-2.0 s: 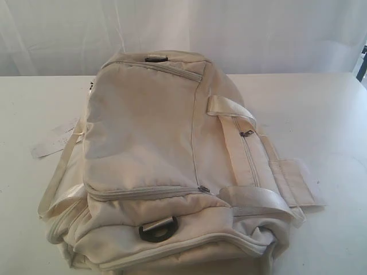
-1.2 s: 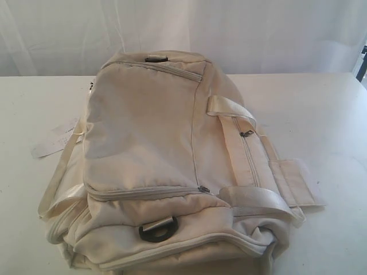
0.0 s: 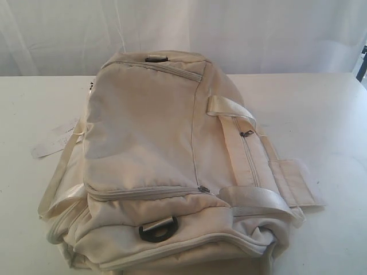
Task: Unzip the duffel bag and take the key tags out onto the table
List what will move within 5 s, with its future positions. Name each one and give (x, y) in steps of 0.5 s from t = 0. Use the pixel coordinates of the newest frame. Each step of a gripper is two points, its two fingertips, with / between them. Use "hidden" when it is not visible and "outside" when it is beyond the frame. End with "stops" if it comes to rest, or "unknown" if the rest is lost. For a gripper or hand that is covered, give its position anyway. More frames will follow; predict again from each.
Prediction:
beige duffel bag: (169, 167) (169, 167) (169, 167) (169, 167) (169, 167) (169, 167) (165, 168) (152, 169) (135, 166) (135, 166) (137, 168)
robot's left gripper: outside outside outside (21, 102)/(22, 103) (98, 177)/(97, 179) (141, 263)/(141, 267) (154, 208)/(169, 271) (19, 170)/(24, 181) outside/(19, 202) outside/(8, 194) outside/(17, 232)
robot's right gripper: outside outside outside (301, 199)/(301, 199) (268, 205)/(268, 205) (269, 194)/(269, 194) (271, 195)/(271, 195) (271, 195)/(271, 195) (266, 160)/(273, 158) (226, 48)/(253, 49) (192, 71)/(220, 71)

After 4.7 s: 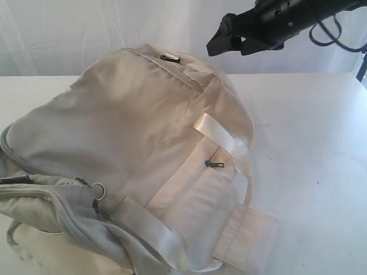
beige duffel bag: (135, 166) (139, 170) (143, 173) (159, 176) (192, 189) (190, 182) (180, 170) (178, 176) (173, 176) stops
robot's left gripper: outside outside/(36, 230) (4, 222)/(51, 221) (12, 211)/(58, 208) (18, 200)/(66, 200) (49, 147)/(56, 148) (30, 108)/(38, 109) (19, 149)/(26, 150) outside/(18, 114) outside/(3, 188) outside
robot's right gripper: (207, 54)/(237, 53) (192, 81)/(215, 80) (227, 84)/(232, 84) (274, 105)/(280, 104) (324, 163)/(331, 163) (316, 165)/(323, 165) (311, 115)/(318, 114) (312, 138)/(321, 137) (249, 84)/(278, 80) (121, 155)/(142, 132) (89, 183)/(109, 149)

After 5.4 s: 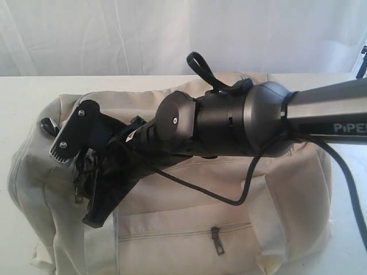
robot's left gripper: outside outside outside outside outside (8, 173)/(47, 191) (39, 143)/(80, 162) (46, 159)/(55, 162) (48, 161)/(53, 163) stops
robot's right gripper: (84, 196)/(99, 166) (86, 199)/(95, 180) (87, 186)/(93, 178) (90, 187)/(90, 186) (91, 183)/(92, 183) (79, 126)/(79, 126) (80, 123)/(80, 122) (81, 124)/(81, 124) (69, 110)/(69, 110) (85, 95)/(85, 95) (98, 85)/(98, 85)

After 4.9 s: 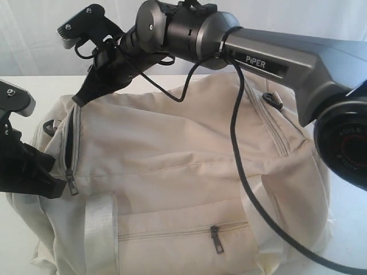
robot's left gripper: (48, 161)/(54, 162) (48, 161)/(54, 163) (45, 162)/(55, 164) (13, 107)/(53, 116) (63, 112)/(97, 119) (76, 117)/(79, 118) (72, 117)/(75, 118) (74, 114)/(77, 114) (80, 95)/(111, 101) (98, 105)/(118, 109) (92, 101)/(96, 102)
robot's right gripper: (94, 87)/(94, 87) (112, 89)/(112, 89) (114, 97)/(115, 96) (115, 99)/(115, 98) (115, 98)/(115, 97) (114, 94)/(115, 94) (127, 93)/(127, 93) (136, 91)/(136, 91) stops

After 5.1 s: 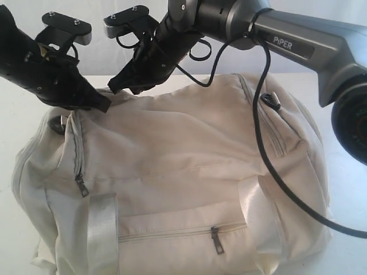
robot's left gripper: (86, 102)/(90, 103) (82, 104)/(86, 105) (77, 90)/(82, 91) (80, 89)/(85, 90) (87, 102)/(91, 103) (90, 111)/(94, 111) (83, 98)/(87, 98) (79, 102)/(83, 102) (79, 105)/(83, 106) (84, 118)/(88, 119) (84, 117)/(88, 118)
robot's right gripper: (136, 90)/(137, 90) (143, 88)/(143, 88) (147, 83)/(148, 83) (133, 77)/(134, 77) (128, 67)/(128, 66) (131, 66)/(131, 66) (141, 70)/(142, 70) (168, 74)/(169, 73) (208, 65)/(209, 65) (248, 55)/(249, 54) (274, 64)/(274, 64)

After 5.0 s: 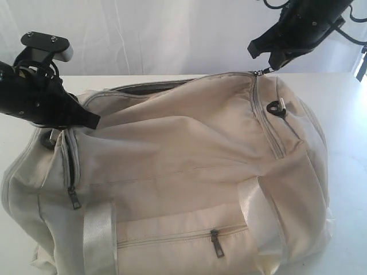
robot's left gripper: (84, 117)/(88, 118) (76, 110)/(101, 116) (157, 63)/(179, 79) (219, 60)/(239, 81) (218, 69)/(233, 84) (224, 74)/(227, 77) (216, 76)/(218, 79) (215, 75)/(218, 78) (224, 55)/(237, 72) (232, 69)/(242, 87) (234, 80)/(239, 88)
robot's right gripper: (275, 66)/(275, 66) (271, 78)/(272, 78) (260, 69)/(261, 69) (259, 72)/(259, 72) (258, 87)/(258, 87) (258, 84)/(258, 84) (265, 88)/(265, 88) (269, 78)/(270, 78) stops

